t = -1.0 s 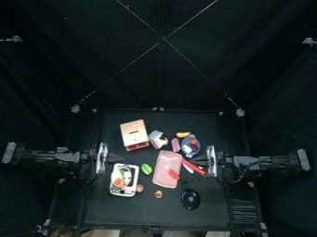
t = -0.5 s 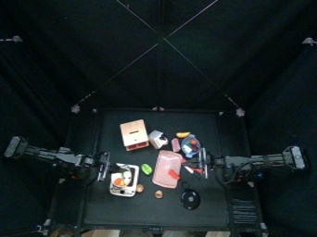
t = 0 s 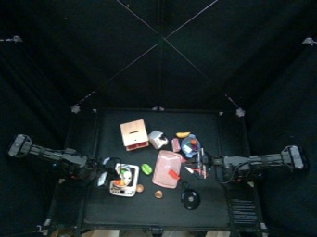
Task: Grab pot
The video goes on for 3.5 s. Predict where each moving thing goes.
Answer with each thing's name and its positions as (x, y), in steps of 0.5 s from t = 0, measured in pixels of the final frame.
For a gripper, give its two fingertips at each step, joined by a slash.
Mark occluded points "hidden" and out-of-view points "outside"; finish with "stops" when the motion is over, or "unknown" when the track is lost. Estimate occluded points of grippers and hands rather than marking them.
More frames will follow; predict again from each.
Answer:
robot's left gripper: (121, 177)/(120, 181) (122, 175)/(120, 185) (122, 174)/(120, 183) (122, 164)/(120, 174) (121, 165)/(119, 174) (120, 167)/(119, 173) (120, 168)/(120, 171) (123, 168)/(123, 170)

